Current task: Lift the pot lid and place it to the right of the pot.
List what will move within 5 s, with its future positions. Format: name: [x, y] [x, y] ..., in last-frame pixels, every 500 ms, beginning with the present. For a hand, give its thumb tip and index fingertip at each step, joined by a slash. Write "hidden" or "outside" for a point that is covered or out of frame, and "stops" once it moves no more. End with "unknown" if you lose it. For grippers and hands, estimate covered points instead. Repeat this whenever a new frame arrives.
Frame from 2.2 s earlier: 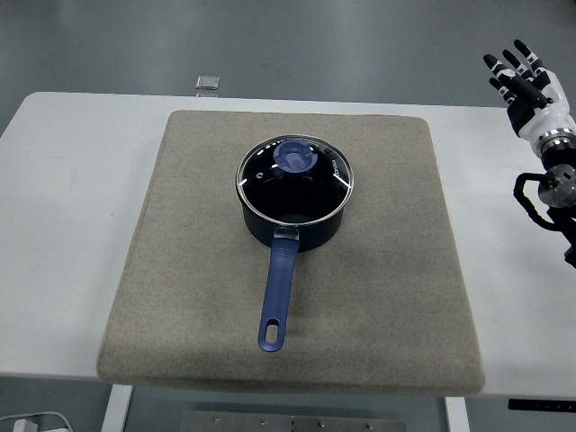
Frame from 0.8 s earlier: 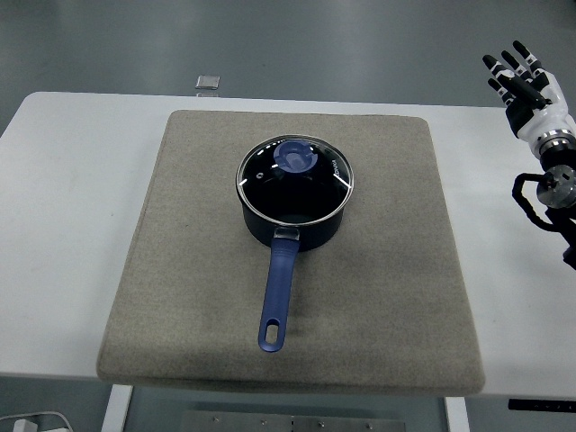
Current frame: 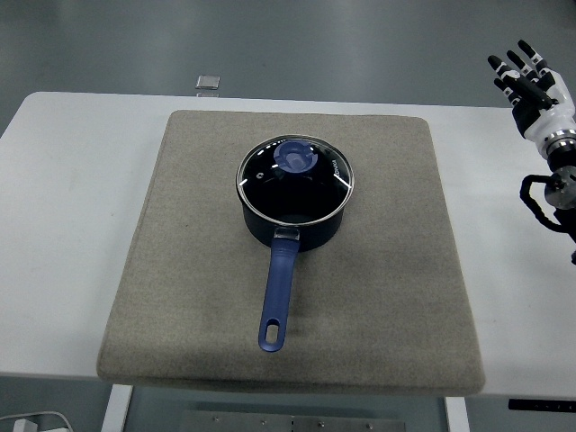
white and black robot hand: [491, 59]/[521, 43] [466, 59]/[493, 18] [412, 59]/[424, 7] [354, 61]/[349, 1] [324, 137]/[275, 66] [327, 173]/[265, 118] [324, 180]/[263, 126] [318, 180]/[259, 126] [317, 182]/[259, 130] [322, 174]/[261, 127] [323, 175]/[261, 132]

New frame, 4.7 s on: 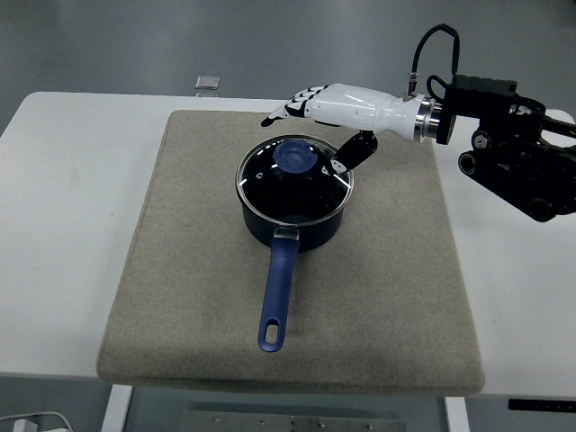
white and black robot hand: [325, 169]/[264, 124] [321, 178]/[260, 136] [320, 176]/[257, 134] [311, 180]/[254, 146] [297, 178]/[258, 156] [293, 182]/[249, 157] [303, 187]/[235, 149] [311, 182]/[241, 147] [313, 179]/[253, 150] [331, 168]/[266, 135] [332, 172]/[265, 140]

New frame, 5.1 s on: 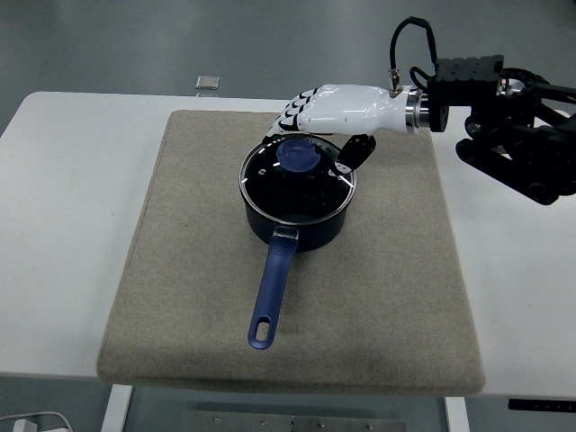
glass lid with blue knob: [298, 179] [298, 179] [298, 179] [296, 180] [296, 180] [296, 180] [294, 183] [289, 176] [287, 166] [295, 147] [319, 126]
white and black robot hand: [332, 173]/[265, 141] [328, 175]/[264, 141] [326, 176]/[261, 142] [320, 178]/[256, 147] [323, 176]/[257, 145] [323, 175]/[264, 149] [312, 179]/[265, 156] [305, 175]/[260, 151] [302, 169]/[257, 146] [311, 151]/[268, 133] [323, 131]/[294, 113]

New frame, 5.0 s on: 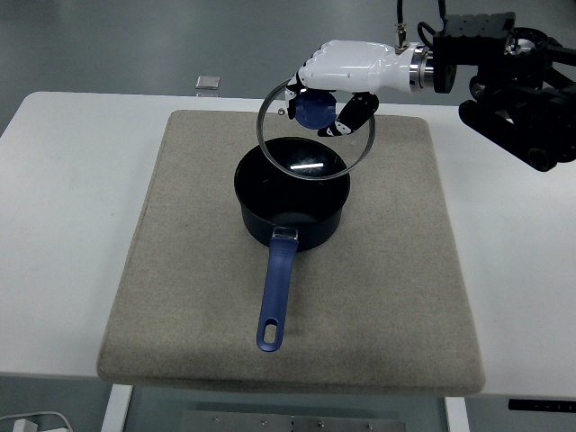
glass lid with blue knob: [316, 128] [349, 108] [391, 112] [394, 133] [404, 157] [414, 176] [414, 180] [412, 179] stops
white and black robot hand: [320, 132]/[291, 115] [352, 112]/[325, 93] [391, 115]/[367, 97] [393, 137]/[370, 119] [404, 159]/[381, 143] [416, 177]/[396, 161] [416, 181]/[397, 163] [414, 179]/[385, 149] [423, 176]/[387, 136] [434, 163]/[396, 117] [422, 110]/[388, 55]

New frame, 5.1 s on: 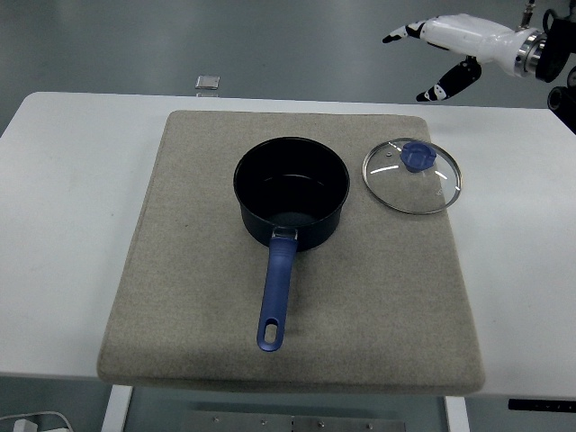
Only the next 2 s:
white and black robot hand: [419, 98]/[385, 41] [419, 0]/[405, 0] outside [433, 5]/[459, 0] [435, 8]/[459, 0]

